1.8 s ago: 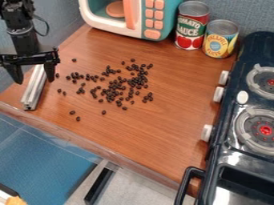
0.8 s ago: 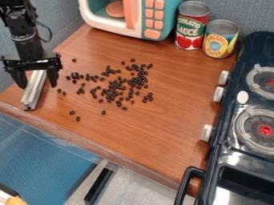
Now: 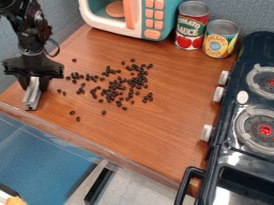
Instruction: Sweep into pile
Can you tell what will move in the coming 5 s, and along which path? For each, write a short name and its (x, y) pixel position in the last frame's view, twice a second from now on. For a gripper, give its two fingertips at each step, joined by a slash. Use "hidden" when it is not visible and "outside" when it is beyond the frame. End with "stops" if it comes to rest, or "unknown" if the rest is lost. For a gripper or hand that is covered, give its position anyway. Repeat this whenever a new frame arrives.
silver aluminum bar: (35, 85) (39, 86) (41, 86) (59, 85) (78, 85) (89, 85) (101, 82) (119, 81) (135, 78) (141, 66) (108, 42)
black beans: (116, 85) (116, 85) (116, 85) (117, 85) (118, 84) (121, 84) (125, 83) (137, 83) (147, 83) (154, 83) (155, 83)
black robot gripper: (26, 90)/(44, 91) (30, 93)/(48, 93) (33, 93)/(50, 92) (51, 93)/(68, 92) (70, 93)/(87, 92) (81, 93)/(99, 92) (92, 90)/(110, 89) (110, 89)/(127, 88) (127, 87)/(143, 85) (133, 76)/(150, 74) (101, 53)/(118, 50)

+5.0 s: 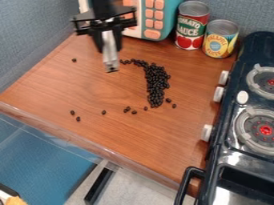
silver aluminum bar: (108, 42) (67, 47) (42, 62) (47, 80) (53, 88) (60, 94) (66, 100) (86, 95) (107, 95) (129, 94) (151, 93)
black robot gripper: (101, 53)/(118, 50) (58, 55)/(75, 54) (33, 69)/(51, 68) (39, 88)/(56, 87) (45, 97)/(62, 95) (51, 102)/(69, 101) (57, 108)/(75, 106) (77, 104)/(95, 102) (98, 103)/(116, 101) (120, 103)/(137, 100) (142, 103)/(159, 100)

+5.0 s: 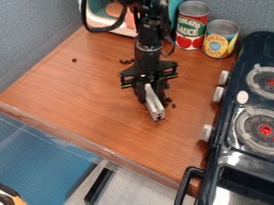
silver aluminum bar: (151, 93) (115, 54) (68, 51) (38, 55) (36, 57) (38, 60) (40, 61) (42, 61) (49, 60) (56, 61) (76, 62)
black robot gripper: (142, 103)/(159, 100) (107, 67)/(125, 62) (60, 62)/(78, 59) (30, 64)/(47, 63) (28, 64)/(44, 66) (30, 65)/(45, 69) (31, 65)/(46, 70) (33, 65)/(48, 70) (40, 64)/(55, 69) (48, 65)/(63, 70) (68, 66)/(83, 71)

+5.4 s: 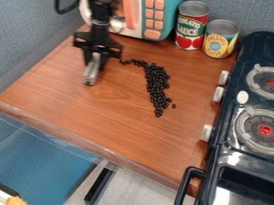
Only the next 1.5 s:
silver aluminum bar: (95, 62) (114, 67) (133, 72) (130, 61)
black robot gripper: (87, 66)/(101, 71) (106, 72)/(121, 76) (124, 77)/(140, 82) (122, 66)/(137, 71)

